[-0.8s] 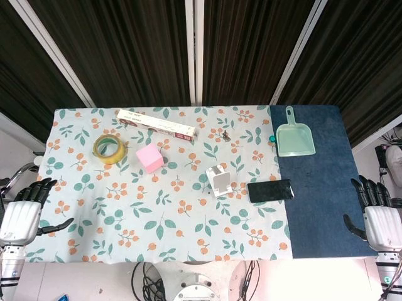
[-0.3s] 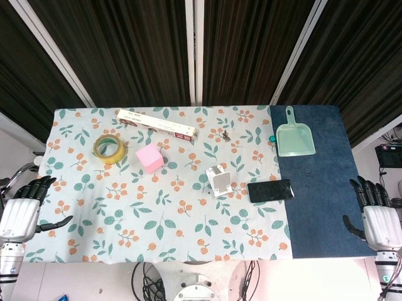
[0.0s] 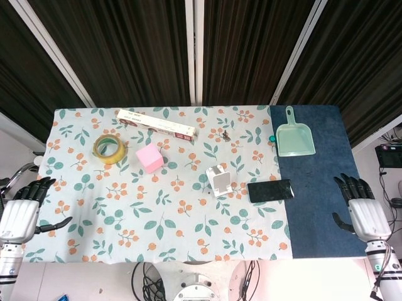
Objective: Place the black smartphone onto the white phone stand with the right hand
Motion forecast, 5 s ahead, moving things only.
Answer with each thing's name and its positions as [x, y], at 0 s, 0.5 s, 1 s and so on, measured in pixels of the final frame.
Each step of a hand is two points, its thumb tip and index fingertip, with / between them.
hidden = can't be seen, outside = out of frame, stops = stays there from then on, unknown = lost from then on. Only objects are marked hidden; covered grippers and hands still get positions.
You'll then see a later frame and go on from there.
black smartphone: [270, 191] [270, 191] [270, 191] [270, 191] [270, 191] [270, 191] [270, 191] [268, 189] [266, 187] [263, 176] [248, 162]
right robot hand: [334, 213]/[334, 177] [306, 208]/[295, 175] [292, 205]/[278, 174] [284, 205]/[270, 176] [281, 204]/[268, 175] [280, 203]/[268, 176] [279, 201]/[267, 177] [277, 198]/[267, 176] [276, 196]/[266, 174] [275, 184]/[264, 162] [260, 169]/[245, 149]

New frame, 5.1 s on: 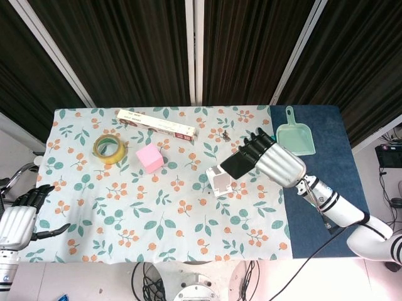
black smartphone: [244, 160] [243, 171] [239, 171] [231, 172] [227, 174] [223, 174] stops
left robot hand: [70, 224]/[55, 186] [72, 224]/[57, 187] [68, 224]/[52, 187] [66, 223]/[49, 187] [63, 224]/[46, 187] [60, 224]/[42, 188] [57, 225]/[39, 188] [55, 225]/[38, 189] [55, 225]/[36, 189] [52, 224]/[34, 187] [51, 224]/[33, 187]
right robot hand: [256, 166]/[239, 147] [250, 169]/[221, 156] [247, 169]/[214, 160] [240, 170]/[206, 163] [237, 172]/[202, 167] [234, 172]/[199, 166] [234, 172]/[199, 166] [234, 173]/[199, 168] [234, 174]/[200, 169] [232, 175]/[199, 169] [234, 174]/[201, 165]

